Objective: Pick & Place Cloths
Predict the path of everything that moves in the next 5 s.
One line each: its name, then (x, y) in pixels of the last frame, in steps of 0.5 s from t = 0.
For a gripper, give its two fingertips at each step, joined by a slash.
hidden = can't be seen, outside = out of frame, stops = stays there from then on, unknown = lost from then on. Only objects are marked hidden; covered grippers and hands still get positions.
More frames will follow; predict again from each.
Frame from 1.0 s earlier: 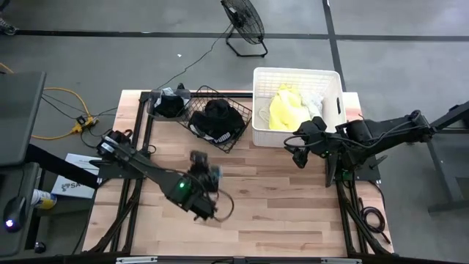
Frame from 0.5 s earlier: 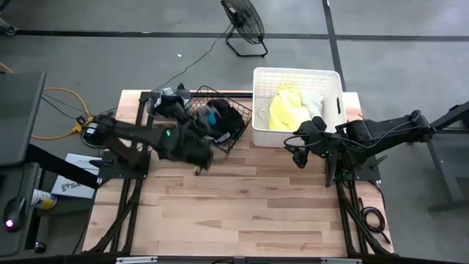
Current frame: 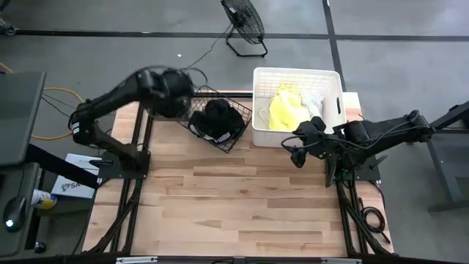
robot's left gripper: (168, 88)/(168, 88) (158, 97)/(158, 97) (165, 101)/(165, 101) (167, 103)/(167, 103) (168, 107)/(168, 107) (165, 105)/(172, 107) (164, 99)/(173, 100) (169, 91)/(177, 93) (194, 106)/(199, 114) (206, 132)/(205, 143) (198, 142)/(196, 153)
robot's right gripper: (284, 146)/(292, 133) (283, 147)/(291, 134) (283, 146)/(291, 134) (282, 146)/(292, 134) (282, 146)/(292, 134) (282, 146)/(292, 134) (282, 146)/(292, 135) (282, 146)/(291, 135) (290, 146)/(299, 136) (288, 171)/(285, 159) (290, 158)/(287, 146)

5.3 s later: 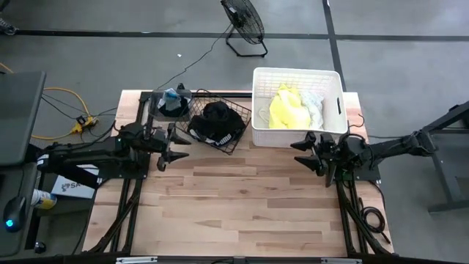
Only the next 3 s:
robot's left gripper: (192, 145)/(190, 155) (191, 143)/(189, 154) (189, 138)/(189, 148) (187, 138)/(188, 147) (186, 140)/(187, 150) (185, 136)/(187, 145) (185, 135)/(187, 145)
robot's right gripper: (293, 156)/(290, 145) (293, 153)/(291, 143) (295, 153)/(293, 143) (295, 153)/(293, 142) (300, 166)/(293, 156) stops

